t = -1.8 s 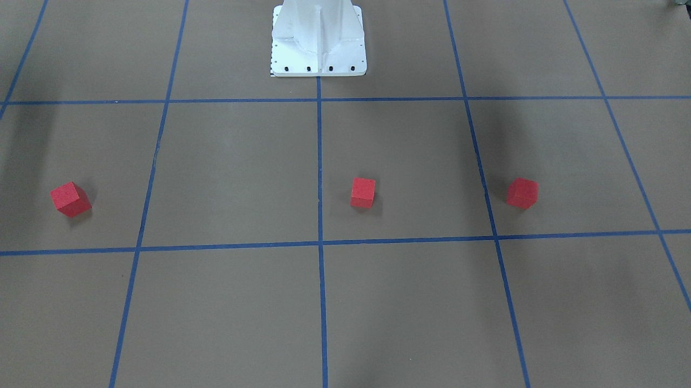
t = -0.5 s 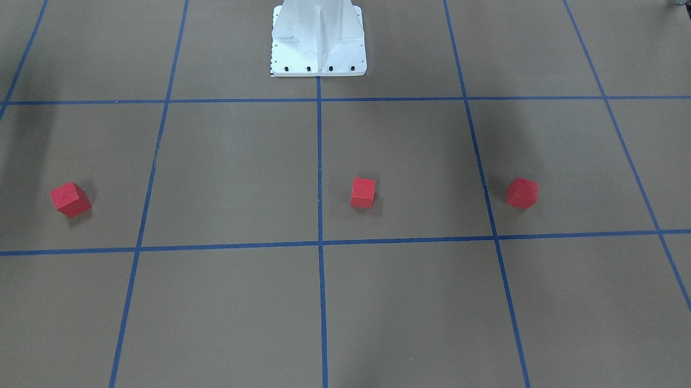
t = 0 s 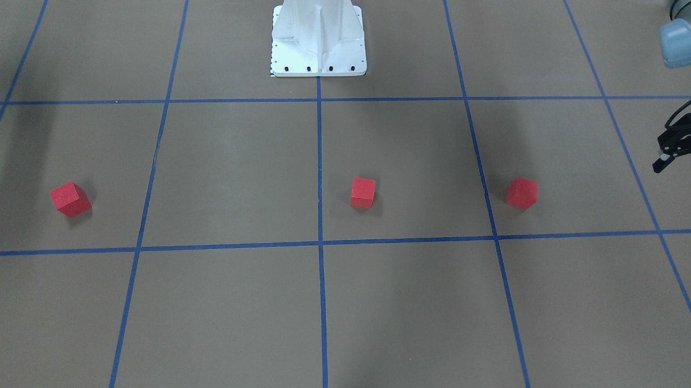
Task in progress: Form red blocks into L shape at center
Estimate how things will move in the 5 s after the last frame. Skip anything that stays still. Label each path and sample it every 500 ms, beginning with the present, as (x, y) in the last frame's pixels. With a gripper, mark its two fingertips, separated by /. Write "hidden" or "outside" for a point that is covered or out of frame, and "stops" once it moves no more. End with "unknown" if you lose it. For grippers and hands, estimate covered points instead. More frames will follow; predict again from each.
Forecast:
robot's left gripper: outside/(657, 171) (610, 184)/(567, 175) (508, 175)/(467, 170) (442, 171)/(402, 168) (398, 176)/(359, 170) (390, 184)/(352, 178) (386, 188)/(349, 182) (383, 189)/(346, 182) (381, 190)/(345, 183) (377, 192)/(344, 187) (371, 194)/(349, 191)

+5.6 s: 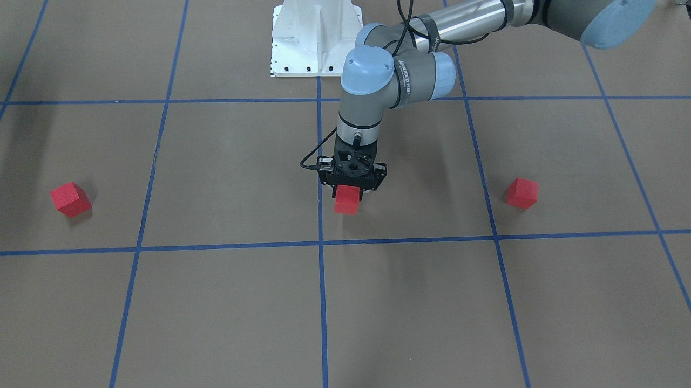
red block: (347, 199) (326, 211) stops
robot's left gripper: (358, 199)/(336, 196) (337, 210)/(314, 209) (337, 214)/(314, 213) (334, 210)/(311, 209) (333, 207)/(310, 207) (333, 207)/(311, 207) (340, 206)/(302, 204) (340, 208)/(300, 206) (379, 212)/(336, 209) (488, 211)/(443, 203) (559, 201)/(513, 191)
robot's right gripper: outside outside outside outside outside outside outside outside outside (24, 171)/outside (53, 172)/(10, 191)

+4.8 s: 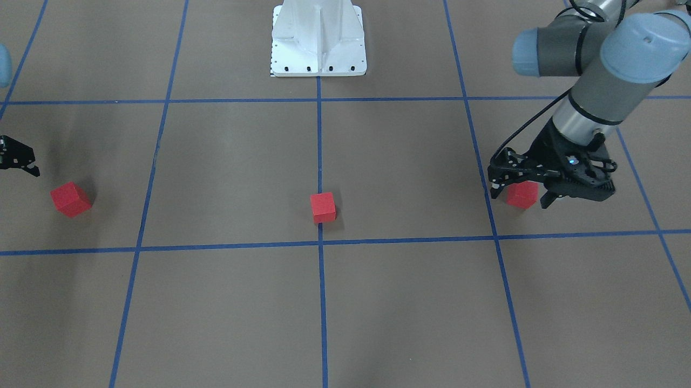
red block: (70, 199) (70, 199) (70, 199) (71, 199) (72, 199) (73, 200) (96, 197) (174, 182) (251, 167) (309, 159) (317, 170)
robot's left gripper: (537, 206)/(491, 196) (569, 198)/(523, 190) (577, 197)/(532, 190) (577, 197)/(532, 190) (579, 198)/(534, 190) (578, 198)/(533, 191) (581, 197)/(537, 189) (589, 195)/(546, 187) stops
robot's right gripper: (36, 174)/outside (67, 170)/(27, 190) (79, 176)/(40, 195) (85, 183)/(47, 202) (90, 189)/(54, 207) (85, 193)/(63, 204) (96, 197)/(71, 208) (187, 187)/(162, 194) (279, 159)/(256, 162) (325, 160)/(303, 162) (329, 170)/(308, 172)

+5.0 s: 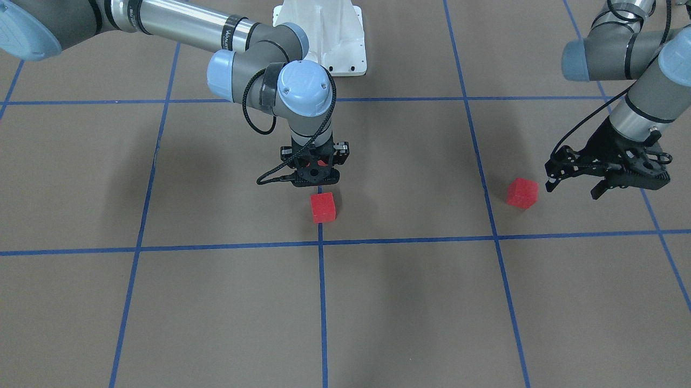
red block: (317, 170) (319, 177) (320, 182) (320, 184) (320, 186) stops
robot's left gripper: (591, 197)/(549, 189) (591, 197)/(549, 190) (592, 198)/(550, 191) (591, 198)/(550, 191) (591, 199)/(550, 192) (592, 199)/(550, 192) (592, 199)/(550, 192) (593, 198)/(551, 192) (593, 198)/(551, 192) (591, 200)/(550, 196) (563, 199)/(524, 192)
robot's right gripper: (329, 170)/(308, 172) (327, 179)/(306, 181) (329, 181)/(308, 183) (332, 181)/(311, 183) (331, 185)/(310, 187) (331, 186)/(310, 187) (332, 186)/(311, 188) (334, 187)/(311, 190) (337, 187)/(308, 190) (337, 186)/(298, 189) (318, 186)/(275, 188)

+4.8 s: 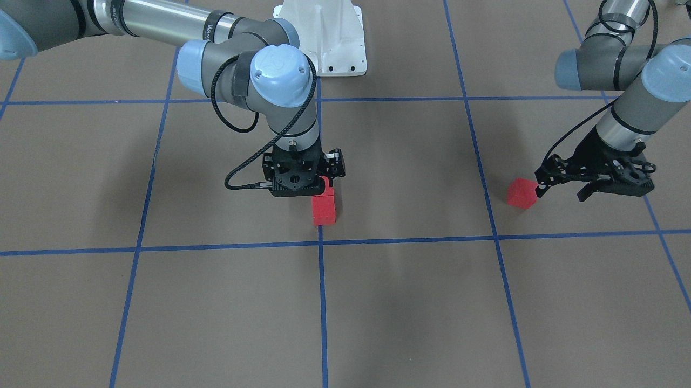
red block: (523, 193) (523, 193) (523, 193) (523, 193) (523, 193) (523, 193) (522, 193) (520, 193) (516, 193) (487, 196) (457, 198)
robot's left gripper: (580, 199)/(540, 195) (550, 198)/(512, 191) (549, 196)/(511, 188) (546, 195)/(509, 186) (545, 196)/(508, 188) (541, 196)/(505, 189) (539, 199)/(504, 191) (533, 200)/(505, 194) (526, 201)/(504, 196) (510, 207)/(488, 206) (482, 207)/(464, 215)
robot's right gripper: (330, 185)/(289, 187) (299, 189)/(255, 190) (292, 191)/(248, 192) (291, 191)/(248, 192) (291, 191)/(248, 192) (292, 191)/(248, 192) (291, 191)/(247, 192) (288, 193)/(244, 194) (288, 193)/(245, 194) (283, 193)/(239, 195) (241, 203)/(196, 207)

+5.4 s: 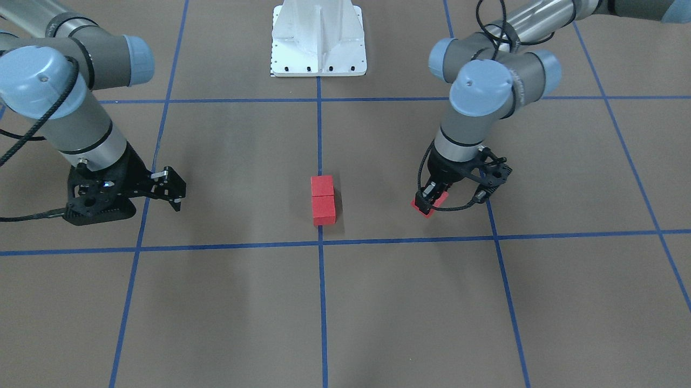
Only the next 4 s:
red block: (431, 200) (399, 206) (370, 211) (365, 209) (360, 206) (355, 204) stops
robot's left gripper: (441, 198)/(427, 212) (402, 190)/(392, 208) (376, 206)/(369, 226) (368, 206)/(366, 227) (364, 200)/(363, 221) (359, 197)/(358, 217) stops
robot's right gripper: (181, 208)/(133, 215) (122, 206)/(72, 218) (105, 197)/(57, 211) (97, 188)/(50, 201) (98, 180)/(52, 193) stops

